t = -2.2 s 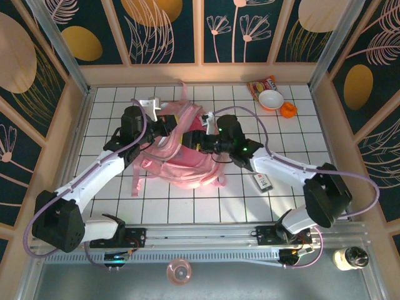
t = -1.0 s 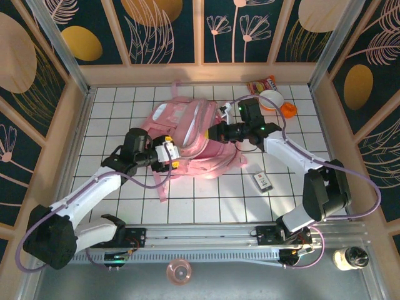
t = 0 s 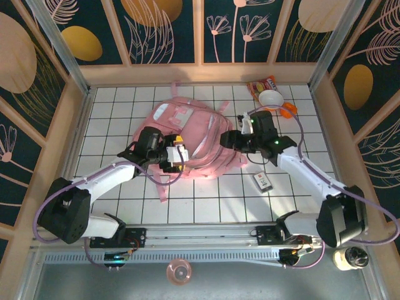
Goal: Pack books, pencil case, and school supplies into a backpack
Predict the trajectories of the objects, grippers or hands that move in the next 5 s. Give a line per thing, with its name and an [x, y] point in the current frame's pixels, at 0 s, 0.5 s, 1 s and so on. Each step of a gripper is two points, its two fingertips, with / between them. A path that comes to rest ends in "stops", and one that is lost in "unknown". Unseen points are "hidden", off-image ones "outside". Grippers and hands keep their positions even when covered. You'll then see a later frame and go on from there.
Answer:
robot's left gripper: [182, 142]/[184, 164] [181, 153]/[181, 162] [183, 154]/[183, 155] [183, 154]/[183, 154] [186, 153]/[186, 153] [185, 152]/[185, 152] [186, 151]/[186, 151] [186, 151]/[186, 151] [186, 152]/[186, 152] [186, 152]/[186, 152] [188, 155]/[188, 155]
robot's right gripper: [220, 141]/[228, 142] [212, 153]/[221, 154] [194, 167]/[202, 168] [186, 161]/[193, 164] [198, 156]/[202, 157] [198, 155]/[205, 156] [202, 154]/[206, 154] [207, 154]/[209, 154] [209, 153]/[216, 152] [207, 153]/[216, 151] [208, 157]/[217, 154]

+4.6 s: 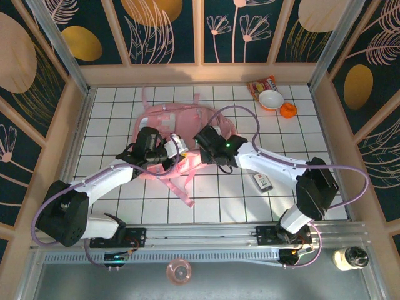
pink backpack: [183, 139] [185, 144] [185, 145] [185, 144] [184, 142] [177, 144] [174, 144] [173, 144] [172, 143] stops
robot's left gripper: [186, 152]/[186, 152] [189, 156]/[189, 156] [188, 156]/[188, 156] [188, 154]/[188, 154] [184, 154]/[184, 155] [189, 153]/[192, 172] [190, 159]/[190, 159] [168, 153]/[171, 161] [179, 154]/[183, 173] [182, 161]/[182, 162] [168, 155]/[172, 170]
robot's right gripper: [207, 154]/[215, 152] [210, 157]/[219, 154] [211, 164]/[219, 157] [214, 155]/[215, 154] [214, 159]/[214, 159] [202, 172]/[202, 172] [215, 163]/[215, 163] [202, 164]/[202, 164] [195, 171]/[195, 171] [204, 164]/[204, 164] [197, 170]/[197, 170]

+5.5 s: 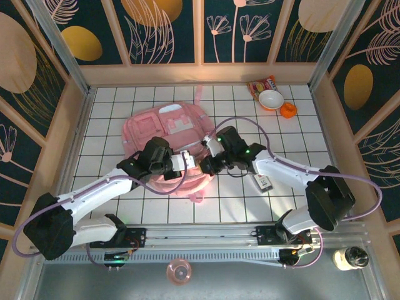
pink backpack: [169, 146] [173, 152] [174, 153] [180, 152] [186, 150] [189, 148] stops
robot's left gripper: [186, 162]/[186, 162] [180, 166]/[180, 167] [179, 168]/[179, 169] [175, 164]/[175, 164] [173, 152]/[176, 171] [179, 161]/[179, 163] [179, 157]/[179, 157] [178, 152]/[182, 164] [177, 152]/[179, 165] [179, 157]/[179, 158] [177, 155]/[178, 155]
robot's right gripper: [201, 167]/[201, 167] [212, 148]/[212, 148] [211, 139]/[211, 139] [221, 144]/[221, 144] [222, 146]/[222, 146] [222, 144]/[223, 143] [221, 146]/[228, 135] [215, 157]/[217, 146] [211, 160]/[213, 150] [210, 161]/[211, 152] [209, 161]/[209, 159]

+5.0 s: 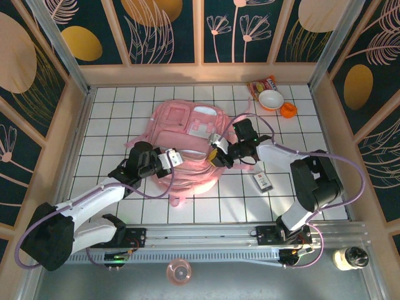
robot's left gripper: [177, 155]/[177, 155] [179, 155]/[179, 155] [178, 150]/[178, 150] [184, 145]/[184, 145] [184, 147]/[184, 147] [184, 147]/[184, 147] [184, 147]/[184, 147] [184, 145]/[184, 145] [186, 144]/[187, 144] [186, 147]/[186, 147] [187, 148]/[187, 149]
robot's right gripper: [209, 161]/[209, 159] [208, 161]/[209, 155] [207, 155]/[207, 155] [206, 157]/[206, 156] [218, 150]/[222, 143] [212, 152]/[213, 144] [210, 152]/[210, 152] [207, 151]/[207, 151] [195, 151]/[198, 150] [208, 139]/[213, 142] [206, 139]/[207, 140]

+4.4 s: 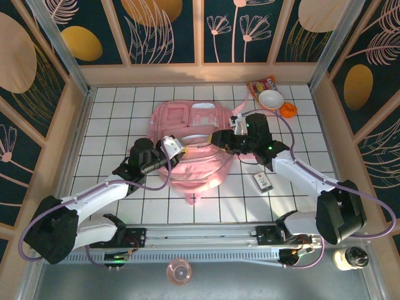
robot's left gripper: [186, 146]/[186, 146] [187, 148]/[187, 148] [180, 143]/[183, 147] [171, 141]/[180, 146] [177, 156]/[185, 154] [180, 155]/[184, 153] [181, 154]/[184, 153] [180, 152]/[180, 152] [176, 152]/[176, 152] [177, 152]/[177, 152] [166, 150]/[167, 150]
robot's right gripper: [209, 140]/[214, 142] [205, 138]/[208, 141] [204, 143]/[204, 143] [189, 142]/[190, 142] [188, 143]/[188, 143] [187, 143]/[188, 143] [188, 143]/[188, 144] [191, 143]/[191, 143] [194, 138]/[197, 141] [191, 141]/[192, 141] [209, 130]/[210, 131]

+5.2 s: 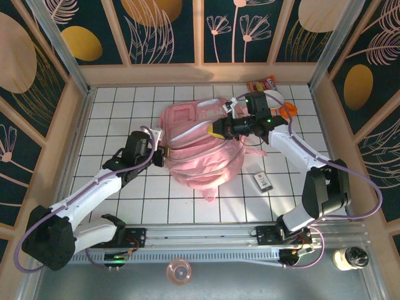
pink backpack: [202, 143] [199, 143] [196, 144] [191, 149] [190, 149] [190, 149] [190, 149] [190, 149] [192, 149] [194, 147] [197, 146]
small grey and white box: [262, 182] [262, 182] [262, 182] [262, 182] [262, 182] [268, 178] [266, 177] [256, 163] [219, 151] [198, 147] [193, 141]
robot's left gripper: [165, 148]/[165, 148] [159, 133]/[176, 148] [181, 130]/[191, 144] [178, 122]/[178, 122] [175, 121]/[176, 121] [175, 120]/[175, 121] [175, 121]/[175, 121] [176, 121]/[176, 122] [183, 125]/[184, 125] [190, 126]/[191, 126] [192, 126]/[192, 127]
robot's right gripper: [209, 131]/[209, 131] [210, 128]/[210, 128] [199, 133]/[199, 134] [242, 135]/[256, 139] [252, 176]/[270, 181] [259, 173]/[277, 178] [258, 173]/[274, 177] [257, 166]/[268, 169] [206, 141]/[215, 144] [200, 140]/[207, 147] [202, 130]/[209, 141]

